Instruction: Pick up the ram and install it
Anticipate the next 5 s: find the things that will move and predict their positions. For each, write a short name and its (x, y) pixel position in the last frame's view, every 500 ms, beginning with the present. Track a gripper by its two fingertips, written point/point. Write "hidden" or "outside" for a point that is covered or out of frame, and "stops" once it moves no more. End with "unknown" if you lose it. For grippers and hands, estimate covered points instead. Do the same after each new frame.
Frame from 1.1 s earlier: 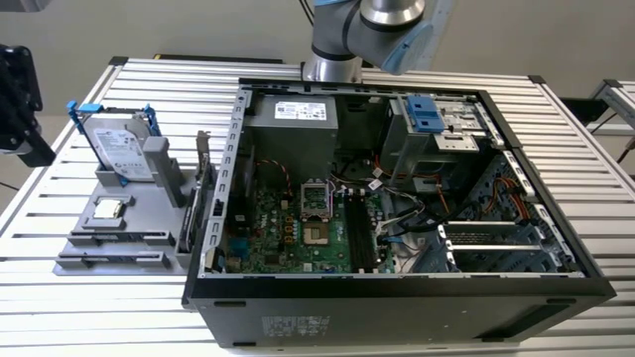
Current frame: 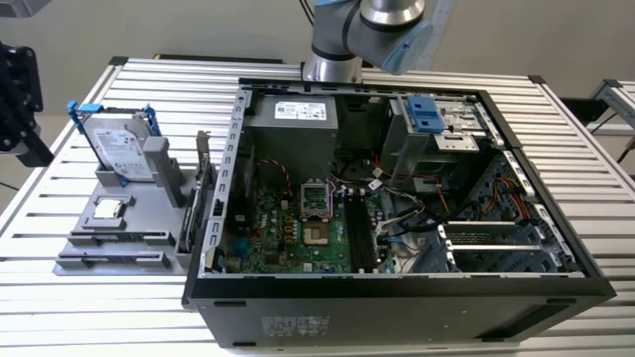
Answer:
gripper: (42, 163)/(42, 163) (41, 163)/(41, 163) (40, 164)/(40, 164) (40, 164)/(40, 164) (40, 164)/(40, 164) (40, 164)/(40, 164) (2, 188)/(57, 126) (2, 188)/(57, 126) (2, 189)/(57, 126) (5, 191)/(59, 129) (8, 193)/(60, 131)

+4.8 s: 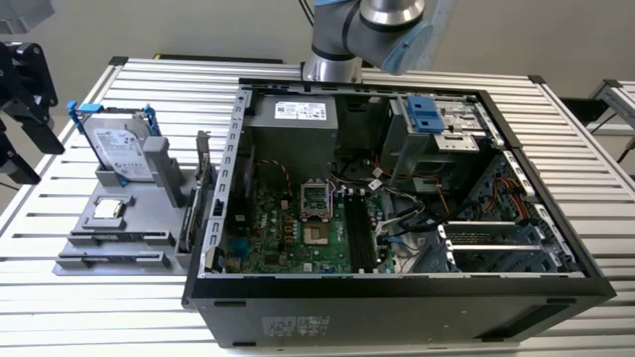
gripper: (7, 193)/(60, 130) (9, 194)/(61, 132) (12, 196)/(62, 133) (14, 197)/(63, 136) (16, 199)/(64, 137) (18, 201)/(66, 139) (19, 203)/(67, 141) (21, 204)/(68, 142) (22, 205)/(68, 144) stops

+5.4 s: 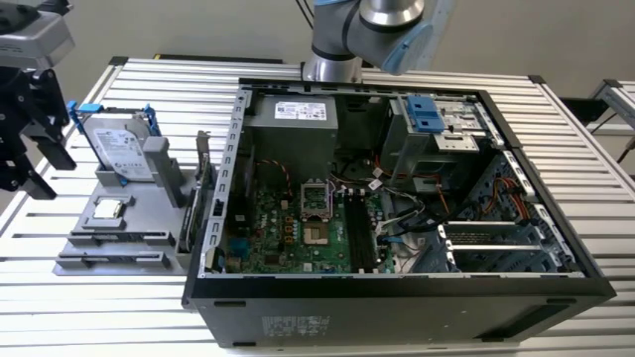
gripper: (27, 209)/(71, 148) (29, 210)/(72, 149) (30, 211)/(72, 150) (32, 212)/(73, 151) (33, 213)/(73, 152) (34, 214)/(74, 153) (35, 216)/(75, 155) (36, 217)/(76, 156) (38, 219)/(76, 158) stops

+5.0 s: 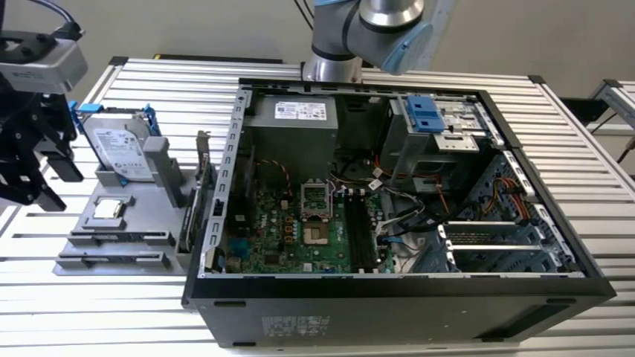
gripper: (40, 221)/(78, 161) (41, 222)/(78, 161) (42, 223)/(79, 162) (43, 225)/(80, 165) (45, 228)/(82, 168) (47, 231)/(83, 171) (49, 233)/(85, 173) (51, 235)/(86, 176) (52, 238)/(87, 178) (54, 240)/(89, 181) (55, 243)/(90, 184)

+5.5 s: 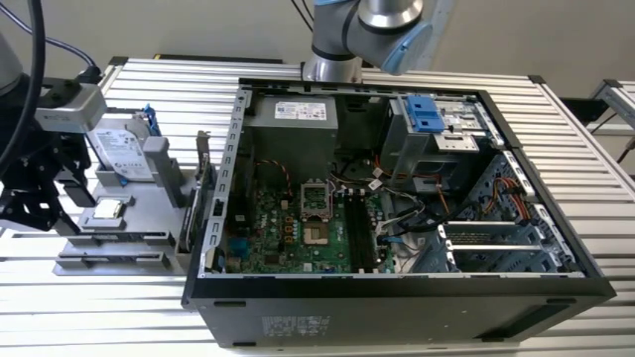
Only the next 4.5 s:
gripper: (56, 245)/(91, 187) (58, 248)/(92, 189) (59, 250)/(93, 192) (60, 252)/(94, 194) (60, 254)/(94, 196) (61, 256)/(95, 199) (61, 258)/(95, 201) (61, 260)/(95, 203) stops

